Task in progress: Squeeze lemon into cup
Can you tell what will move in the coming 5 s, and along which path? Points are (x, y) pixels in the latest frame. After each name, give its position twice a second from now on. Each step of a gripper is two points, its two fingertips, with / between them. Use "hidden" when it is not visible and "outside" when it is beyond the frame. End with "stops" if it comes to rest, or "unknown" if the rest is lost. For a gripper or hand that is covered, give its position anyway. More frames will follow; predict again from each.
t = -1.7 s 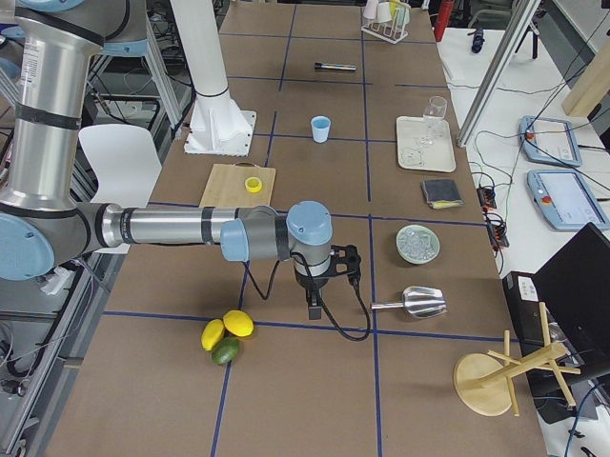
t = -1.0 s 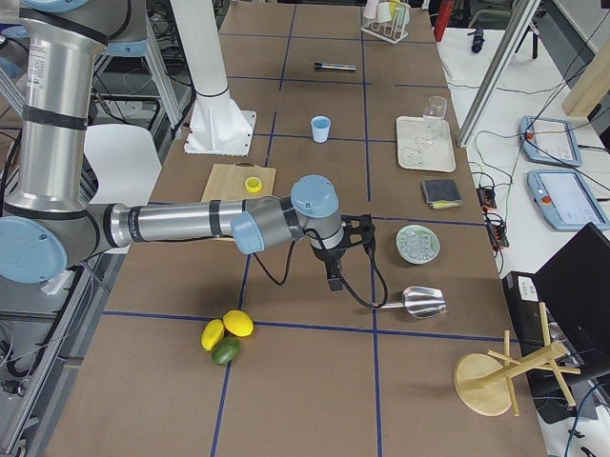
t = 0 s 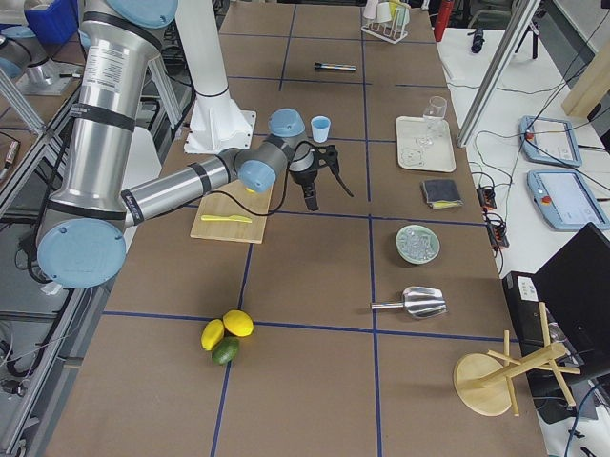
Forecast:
robot's right gripper: (312, 187)/(316, 210) (286, 178)/(286, 198) (268, 171)/(267, 190) (261, 171)/(260, 189) (260, 175)/(260, 192) (256, 176)/(256, 192) (253, 179)/(253, 194) (253, 180)/(253, 194) (254, 181)/(254, 193) (254, 180)/(254, 192) (256, 175)/(256, 187)

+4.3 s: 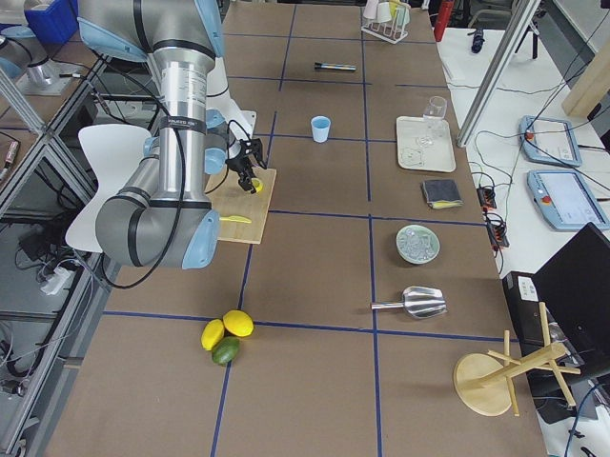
yellow lemon slice: (256, 184) (258, 179) (260, 175) (264, 172) (268, 170) (276, 162) (288, 148) (306, 121) (314, 116) (321, 117) (325, 117)
robot's right gripper: (254, 181)/(254, 193) (255, 178)/(255, 189) (258, 171)/(258, 181) (264, 166)/(263, 176) (267, 164)/(266, 174) (272, 163)/(271, 174) (286, 144)/(285, 154) (304, 115)/(303, 124) (316, 109)/(315, 116) (323, 113)/(322, 119) (323, 114)/(322, 121)

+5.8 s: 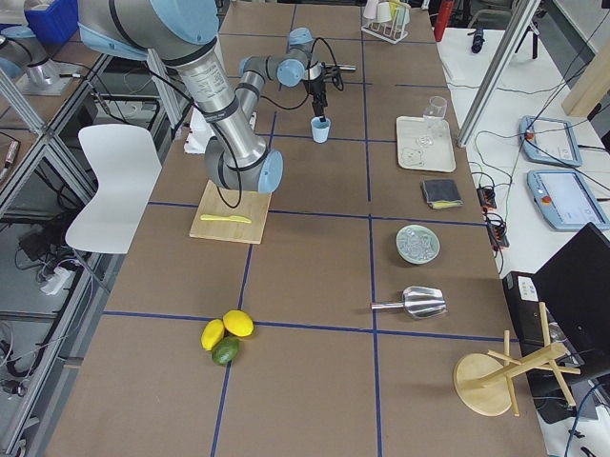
robot's left gripper: outside outside outside (371, 10)/(363, 18) (363, 29)/(358, 37) (353, 47)/(350, 55) (349, 58)/(346, 65) (350, 63)/(345, 70) stops
robot's right gripper: (325, 108)/(323, 122) (350, 121)/(354, 136) (383, 166)/(395, 184) (367, 250)/(384, 275) (339, 296)/(350, 327) (339, 295)/(347, 327) stops

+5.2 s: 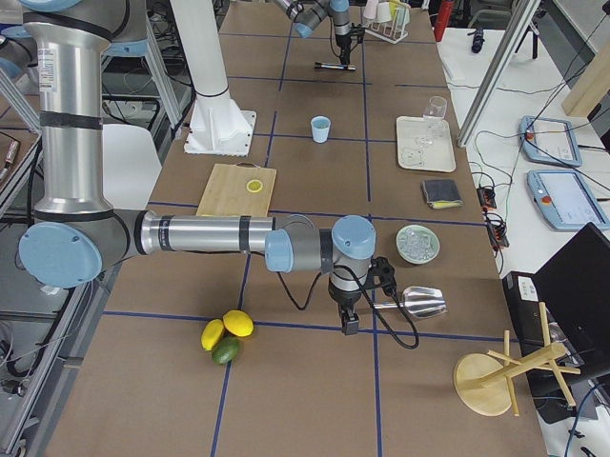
metal muddler with black tip: (335, 67) (335, 67) (335, 67) (335, 67) (336, 66) (337, 65) (337, 64) (342, 63) (346, 62) (341, 71) (324, 92)
robot's left gripper: (347, 65)/(345, 71) (347, 66)/(345, 71) (347, 66)/(345, 71) (346, 66)/(345, 72) (346, 67)/(345, 72) (346, 68)/(345, 71) (349, 67)/(347, 70) (363, 61)/(360, 63) (371, 47)/(366, 49) (347, 67)/(341, 68) (334, 83)/(328, 83)

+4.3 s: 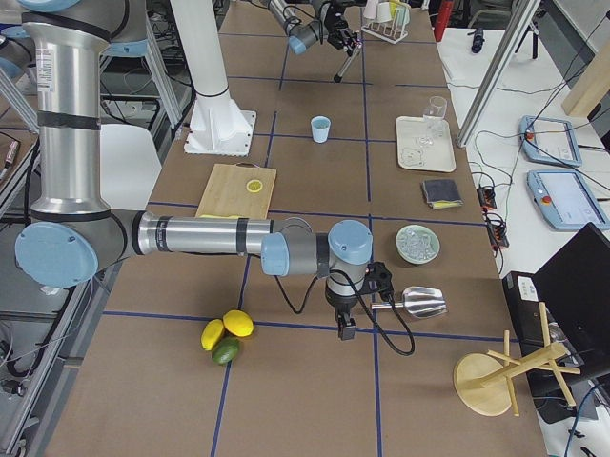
metal muddler with black tip: (349, 61) (331, 83) (325, 97) (327, 106) (329, 113) (336, 104) (343, 94) (349, 84) (354, 70) (351, 62) (348, 56)
robot's left gripper: (358, 55)/(352, 56) (336, 80)/(330, 80) (335, 86)/(329, 87) (339, 95)/(334, 97) (335, 107)/(329, 109) (335, 94)/(329, 96) (344, 78)/(338, 80) (361, 77)/(356, 80) (367, 67)/(364, 70) (367, 52)/(366, 56) (359, 53)/(360, 57)

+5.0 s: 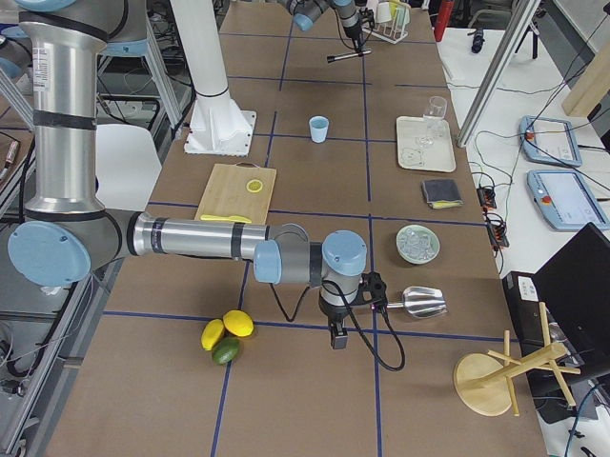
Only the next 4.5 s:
metal muddler with black tip: (349, 55) (341, 64) (337, 69) stops
robot's left gripper: (359, 53)/(360, 57) (353, 62)/(353, 66) (347, 68)/(347, 73) (346, 70)/(346, 74) (346, 67)/(345, 76) (348, 57)/(346, 69) (363, 12)/(357, 23) outside outside outside

